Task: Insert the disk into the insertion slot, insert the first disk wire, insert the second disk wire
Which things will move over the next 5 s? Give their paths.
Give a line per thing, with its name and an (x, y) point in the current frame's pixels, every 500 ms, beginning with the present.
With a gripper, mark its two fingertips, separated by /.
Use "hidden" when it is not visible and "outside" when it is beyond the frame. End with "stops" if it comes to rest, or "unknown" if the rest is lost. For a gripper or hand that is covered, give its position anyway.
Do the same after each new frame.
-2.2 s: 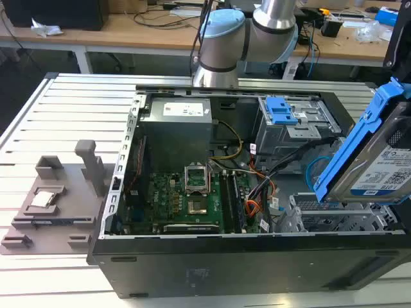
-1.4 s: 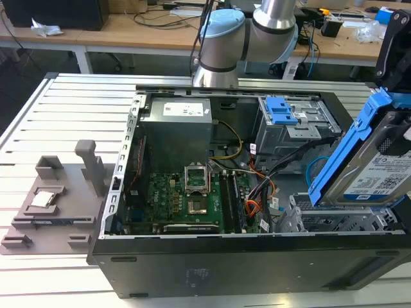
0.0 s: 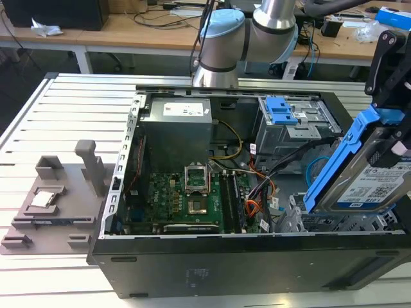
hard disk in blue caddy: (377, 164) (374, 164) (371, 164) (367, 162) (361, 154) (359, 156) (357, 158) (356, 160) (356, 162) (357, 164) (354, 168)
gripper: (366, 144)/(378, 162) (364, 146)/(376, 165) (362, 147)/(374, 166) (355, 140)/(366, 157) (351, 133)/(361, 150) (349, 136)/(359, 152) (348, 138)/(358, 154) (346, 140)/(356, 157) (348, 141)/(358, 157) (348, 144)/(357, 160) (345, 148)/(354, 164)

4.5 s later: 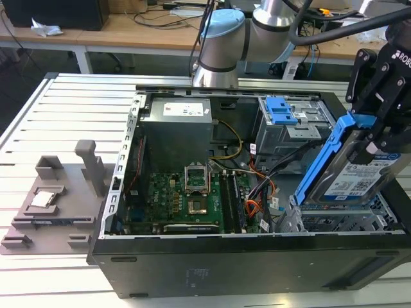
hard disk in blue caddy: (357, 164) (354, 168) (351, 172) (347, 176) (346, 179) (345, 181) (344, 182) (333, 200) (322, 218) stops
gripper: (348, 144)/(357, 160) (345, 148)/(354, 164) (341, 154)/(350, 170) (339, 157)/(347, 173) (337, 160)/(345, 176) (336, 162)/(344, 177) (336, 162)/(344, 177) (335, 160)/(346, 179) (337, 165)/(342, 174) (340, 169)/(340, 170) (341, 169)/(341, 170)

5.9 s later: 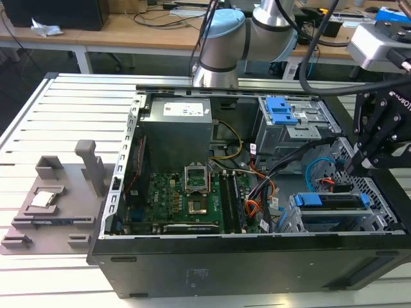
gripper: (354, 170)/(355, 170) (354, 173)/(354, 174) (353, 175)/(354, 175) (354, 175)/(354, 175) (354, 175)/(354, 175) (354, 175)/(355, 175) (355, 174)/(355, 175) (359, 169)/(359, 170) (359, 169)/(359, 169) (357, 166)/(361, 173) (354, 160)/(365, 178)

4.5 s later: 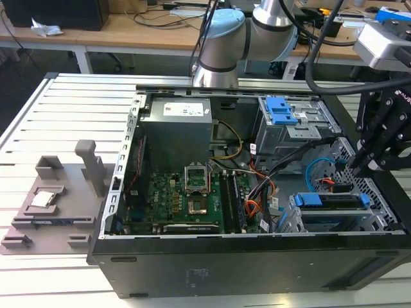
gripper: (357, 166)/(361, 173) (354, 160)/(365, 178) (351, 155)/(362, 173) (349, 159)/(359, 176) (345, 164)/(355, 182) (344, 167)/(353, 185) (341, 171)/(350, 189) (339, 175)/(348, 193) (338, 177)/(348, 195) (339, 179)/(346, 193) (342, 184)/(344, 188)

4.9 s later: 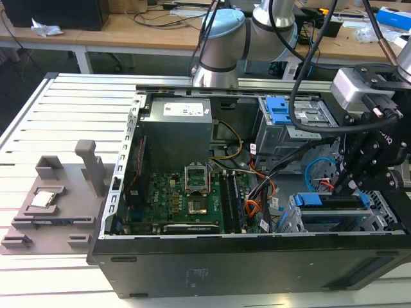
gripper: (342, 184)/(344, 188) (342, 186)/(344, 190) (346, 186)/(348, 190) (347, 185)/(349, 189) (347, 187)/(349, 191) (347, 188)/(349, 192) (349, 188)/(351, 192) (349, 188)/(351, 192) (349, 190)/(351, 194) (349, 192)/(351, 196) (348, 189)/(353, 197)

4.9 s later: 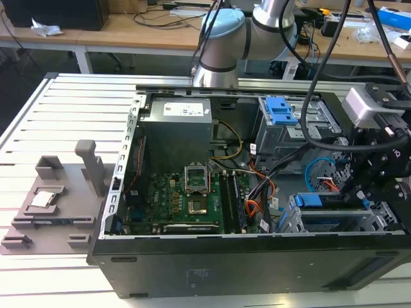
gripper: (348, 190)/(352, 198) (353, 183)/(358, 191) (359, 176)/(363, 184) (361, 176)/(364, 180) (363, 177)/(363, 177) (364, 176)/(364, 176) (364, 176)/(364, 176) (364, 176)/(364, 176) (362, 172)/(366, 180) (357, 164)/(363, 175) (351, 155)/(357, 165)

